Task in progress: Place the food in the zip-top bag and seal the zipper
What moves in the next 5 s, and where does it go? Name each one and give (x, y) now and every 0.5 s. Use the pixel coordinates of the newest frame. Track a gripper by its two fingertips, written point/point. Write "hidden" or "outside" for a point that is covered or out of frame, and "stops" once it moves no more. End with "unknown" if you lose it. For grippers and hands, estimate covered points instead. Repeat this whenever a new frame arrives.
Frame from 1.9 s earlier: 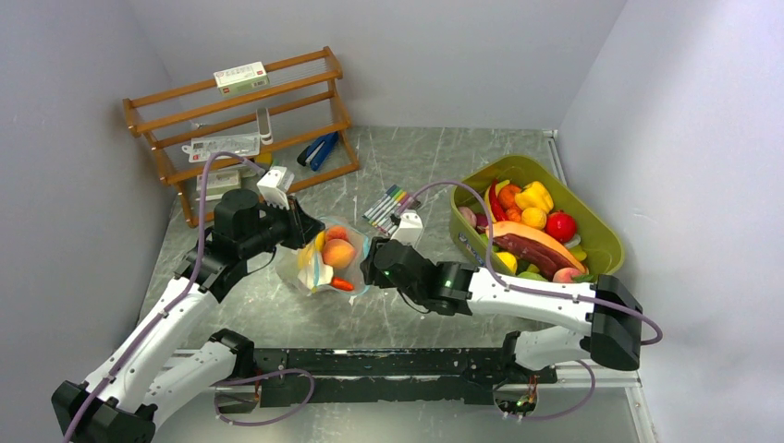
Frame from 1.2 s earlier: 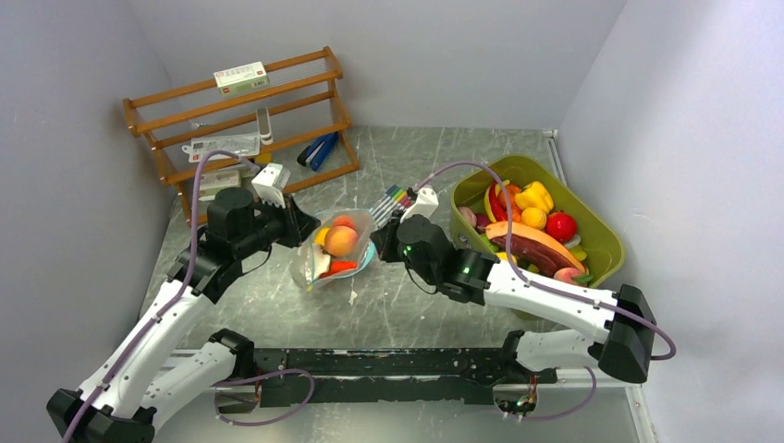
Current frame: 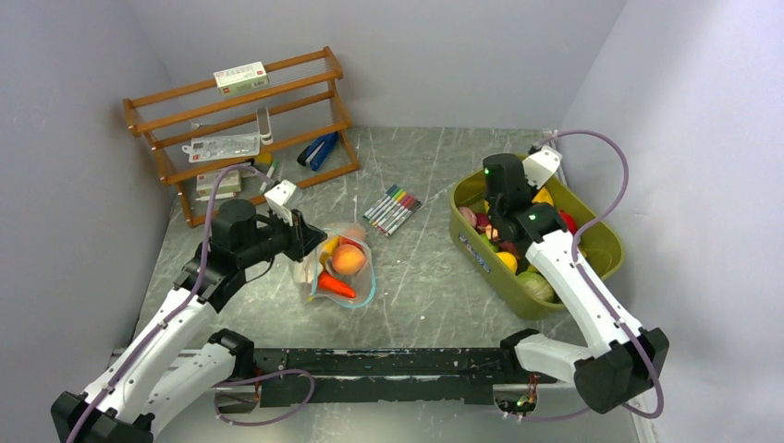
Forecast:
robot's right gripper: (501, 187)/(511, 194) (525, 183)/(541, 191) (524, 198)/(549, 207) (523, 208)/(547, 215) (526, 209)/(546, 215) (527, 194)/(546, 202) (487, 179)/(507, 186) (397, 212)/(416, 211) (331, 267)/(348, 259) (323, 270)/(342, 262) (320, 264)/(343, 257)

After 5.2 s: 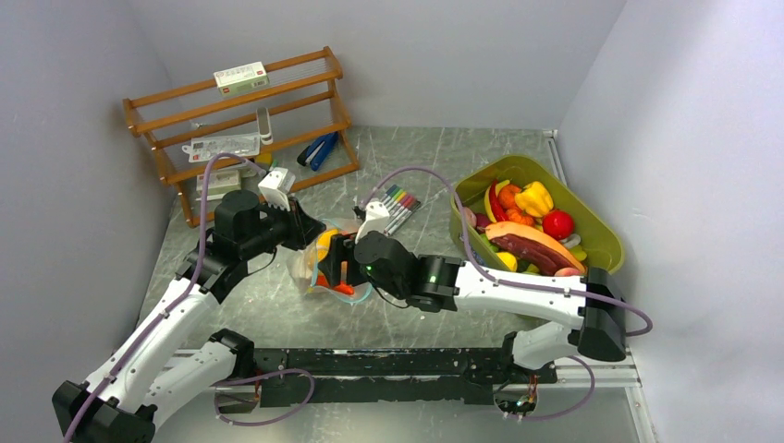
small yellow-orange round fruit: (330, 257) (325, 272) (312, 276) (308, 280) (308, 294) (318, 294) (322, 292) (320, 288) (318, 287) (316, 285) (335, 285)
orange peach: (345, 257) (345, 257) (344, 257) (341, 261) (338, 273) (331, 258) (328, 246) (331, 244) (332, 245) (332, 246) (326, 250)
reddish peach: (345, 240) (347, 241) (347, 240) (350, 248) (348, 268) (335, 249) hidden hidden hidden hidden hidden
red-orange toy carrot: (333, 283) (337, 284) (335, 282) (328, 282) (329, 285) (332, 275) (339, 264) (339, 261) (340, 261) (341, 262) (342, 249)
white toy mushroom: (303, 266) (303, 265) (304, 262) (312, 261) (318, 275) (314, 276) (311, 275) (310, 273) (310, 272) (310, 272) (321, 291)
robot's left gripper: (323, 224)/(324, 224) (323, 224)/(323, 224) (323, 224)/(324, 224) (316, 219)/(317, 219) (312, 233)/(313, 233) (317, 239)/(317, 239) (309, 227)/(310, 227) (303, 219)/(304, 219) (303, 217)/(303, 217) (300, 216)/(301, 216) (296, 210)/(312, 215)
robot's right gripper: (320, 263)/(344, 257) (355, 259)/(372, 263) (364, 283)/(372, 286) (342, 266)/(342, 266) (348, 240)/(348, 240) (343, 238)/(343, 238) (327, 228)/(339, 221) (345, 245)/(365, 240) (319, 289)/(336, 279) (313, 283)/(326, 277) (340, 262)/(340, 262)

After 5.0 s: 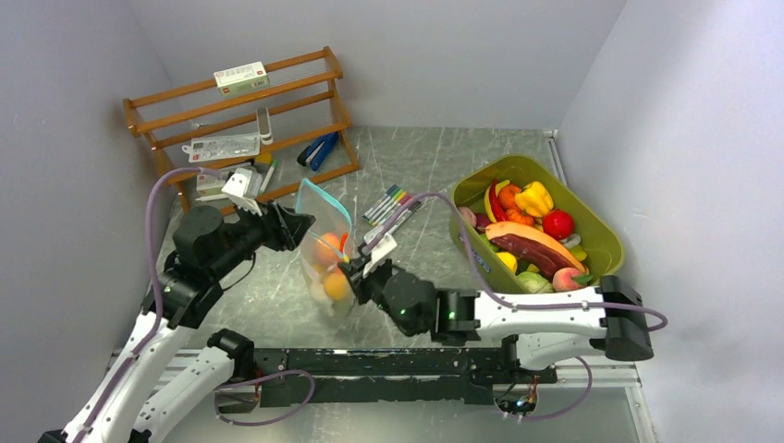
clear zip-top bag with blue zipper: (328, 253) (330, 262) (332, 269) (335, 273) stops
small yellow-orange round fruit: (336, 285) (347, 288) (356, 290) (359, 287) (360, 283) (360, 284) (358, 286) (357, 286) (357, 286) (358, 285) (364, 283)
orange peach: (326, 250) (323, 262) (321, 273) (322, 278) stops
red-orange toy carrot: (342, 248) (334, 254) (328, 259) (337, 266) (339, 266) (335, 260) (336, 262) (336, 264) (337, 265) (340, 267) (345, 270)
white toy mushroom: (321, 291) (335, 297) (347, 301) (347, 301) (348, 297) (348, 297) (348, 301) (348, 301) (348, 301) (349, 300) (355, 300)
robot's left gripper: (296, 210)/(312, 215) (318, 239)/(323, 276) (340, 244)/(337, 280) (344, 257)/(344, 258) (343, 255)/(343, 255) (344, 246)/(343, 262) (352, 250)/(349, 264) (355, 255)/(353, 264) (354, 261)/(354, 262) stops
robot's right gripper: (341, 261)/(341, 261) (347, 265)/(347, 265) (345, 274)/(345, 274) (353, 267)/(353, 267) (360, 276)/(364, 266) (356, 264)/(356, 264) (351, 265)/(351, 265) (349, 266)/(349, 266) (348, 267)/(349, 262) (349, 262)/(349, 262) (353, 262)/(353, 262)

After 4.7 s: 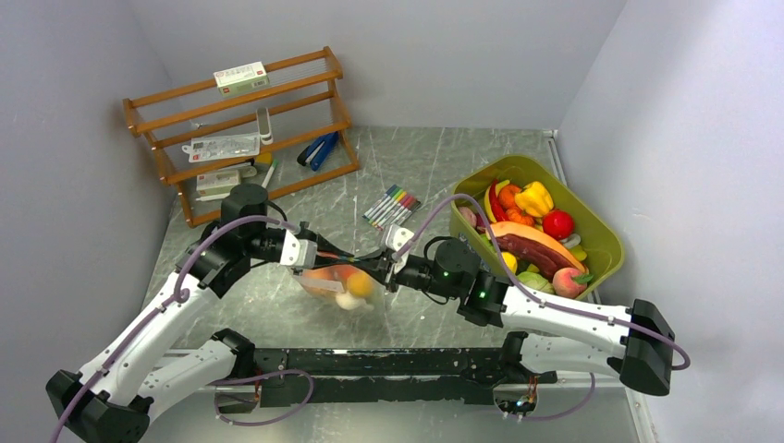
clear zip-top bag with blue zipper: (336, 274) (338, 275) (340, 276) (340, 277) (344, 279) (352, 282) (354, 284) (352, 285) (348, 282) (355, 281) (366, 279)
small yellow-orange round fruit: (359, 284) (367, 283) (370, 284) (371, 285) (375, 285) (386, 284) (388, 289) (387, 290) (382, 291) (389, 288) (402, 286)
orange peach: (318, 279) (324, 284) (326, 286) (327, 287) (330, 289) (338, 293) (341, 295) (339, 295) (332, 291) (338, 289) (349, 288)
red-orange toy carrot: (341, 268) (347, 271) (349, 272) (350, 273) (352, 274) (357, 275) (359, 277) (358, 278) (353, 276) (360, 273) (372, 271)
white toy mushroom: (349, 300) (357, 300) (361, 301) (361, 302) (364, 302) (374, 304) (377, 307) (373, 308) (364, 307) (370, 305) (382, 303)
robot's right gripper: (351, 260)/(351, 260) (356, 263)/(356, 263) (359, 265)/(361, 260) (352, 263)/(353, 260) (361, 257)/(361, 257) (377, 254)/(377, 254) (381, 267)/(389, 251) (357, 266)/(364, 247) (355, 262)/(357, 256) (360, 255)/(360, 255) (378, 251)/(378, 251)

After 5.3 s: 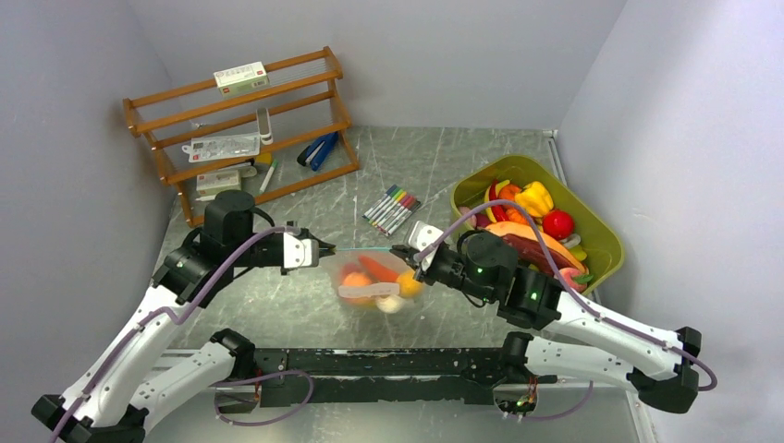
clear zip-top bag with blue zipper: (374, 278) (375, 283) (367, 289) (356, 296) (357, 297) (347, 281) (332, 266) (325, 258) stops
small yellow-orange round fruit: (410, 284) (412, 286) (406, 292) (397, 299) (395, 303) (380, 276) (363, 258) (351, 245) stops
orange peach: (356, 288) (359, 292) (353, 299) (343, 305) (344, 313) (337, 294) (325, 279) (312, 263) (307, 258) stops
reddish peach: (350, 274) (352, 279) (344, 286) (333, 292) (327, 311) (321, 313) (312, 307) (304, 294) stops
red-orange toy carrot: (380, 269) (381, 272) (376, 279) (368, 287) (364, 292) (350, 276) (335, 263) (323, 252) stops
yellow oblong toy fruit: (372, 299) (374, 302) (367, 309) (357, 315) (357, 329) (351, 317) (342, 303) (334, 284) stops
white toy mushroom: (390, 302) (391, 306) (386, 312) (376, 320) (381, 326) (377, 304) (365, 285) (355, 267) stops
robot's left gripper: (334, 248)/(334, 249) (321, 254)/(321, 255) (311, 253)/(311, 254) (297, 257)/(297, 258) (305, 259)/(305, 260) (294, 239)/(294, 239) (272, 230)/(273, 231) (246, 221)/(263, 225) (230, 185)/(273, 192) (244, 190)/(280, 196) (250, 201)/(284, 204)
robot's right gripper: (391, 246)/(391, 246) (399, 248)/(399, 248) (397, 250)/(397, 250) (386, 264)/(386, 264) (384, 261)/(384, 261) (381, 247)/(395, 231) (383, 254)/(411, 225) (387, 253)/(416, 226) (403, 216)/(440, 204) (433, 196)/(472, 203) (441, 202)/(478, 211)

